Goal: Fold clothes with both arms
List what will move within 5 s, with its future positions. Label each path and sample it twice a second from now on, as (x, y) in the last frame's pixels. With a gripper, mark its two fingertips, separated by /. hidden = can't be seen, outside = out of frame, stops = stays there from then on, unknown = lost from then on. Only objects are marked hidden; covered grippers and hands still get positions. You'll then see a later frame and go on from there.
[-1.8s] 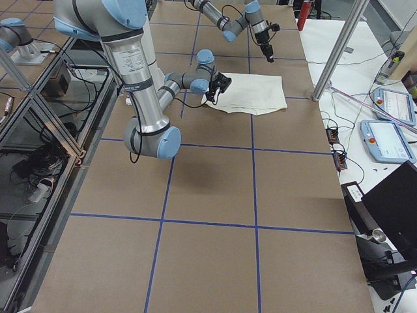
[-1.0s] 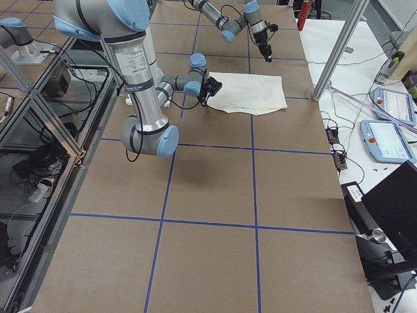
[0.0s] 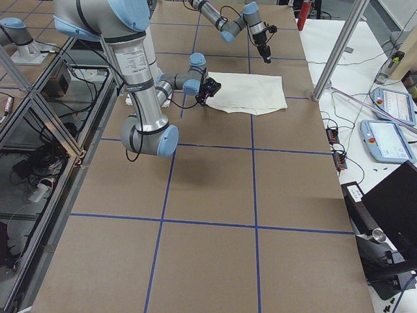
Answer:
cream folded shirt: (246, 93) (246, 93) (246, 93) (246, 93) (245, 93) (245, 93) (245, 93) (245, 93) (244, 93) (235, 91) (225, 90)
robot's left gripper: (266, 62)/(269, 63) (266, 62)/(268, 63) (265, 62)/(268, 63) (248, 64)/(251, 64) (220, 68)/(223, 69) (205, 74)/(209, 76) (204, 74)/(207, 76) (203, 74)/(206, 76) (204, 75)/(204, 75) (198, 66)/(198, 66) (189, 57)/(189, 57)
robot's right gripper: (212, 97)/(204, 105) (211, 99)/(206, 104) (209, 100)/(208, 101) (208, 98)/(207, 98) (207, 97)/(207, 98) (208, 97)/(207, 98) (208, 97)/(208, 97) (208, 96)/(207, 96) (208, 96)/(207, 97) (202, 96)/(201, 96) (189, 87)/(188, 87)

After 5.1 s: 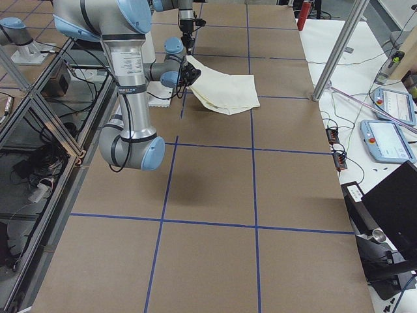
cream folded shirt: (223, 89) (227, 91) (230, 92) (234, 93) (236, 93) (238, 94) (240, 95) stops
robot's left gripper: (189, 56)/(189, 56) (196, 55)/(196, 56) (218, 55)/(218, 55) (237, 60)/(237, 60) (248, 66)/(248, 66) (255, 69)/(255, 69) (254, 66)/(255, 67) (243, 68)/(243, 68) (230, 78)/(230, 78) (225, 80)/(225, 80) (217, 81)/(217, 81)
robot's right gripper: (188, 85)/(188, 86) (199, 82)/(199, 82) (223, 87)/(222, 87) (238, 91)/(237, 91) (246, 96)/(245, 96) (251, 99)/(251, 99) (255, 101)/(254, 102) stops

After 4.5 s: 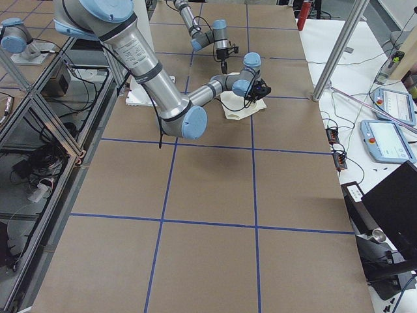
robot's left gripper: (225, 80)/(225, 80) (217, 81)/(217, 81) (209, 75)/(209, 75) (217, 70)/(217, 70) (225, 74)/(225, 74) (231, 72)/(231, 72) (234, 69)/(234, 69) (236, 68)/(236, 68) (241, 64)/(241, 64) (246, 47)/(246, 47) (251, 20)/(250, 22)
robot's right gripper: (255, 102)/(254, 102) (255, 102)/(254, 103) (257, 102)/(254, 105) (266, 95)/(255, 104) (261, 90)/(250, 100) (245, 91)/(240, 97) (245, 97)/(245, 97) (264, 104)/(264, 104) (277, 108)/(277, 108) (273, 123)/(273, 123) (257, 135)/(257, 143)

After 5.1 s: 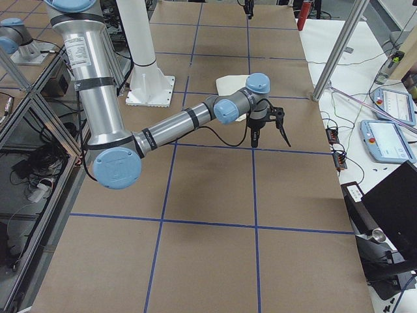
long reacher tool with green handle: (382, 113) (382, 113) (382, 113) (382, 113) (382, 113) (382, 113) (382, 113) (382, 112) (383, 111) (384, 110) (366, 113)
robot's left gripper: (251, 16)/(250, 19) outside/(245, 2) outside outside outside outside outside outside stops
robot's right gripper: (255, 137)/(254, 147) (242, 157)/(242, 176) (231, 174)/(230, 195) (227, 181)/(225, 202) (225, 185)/(223, 206) (224, 190)/(223, 212) (232, 186)/(233, 207) stops

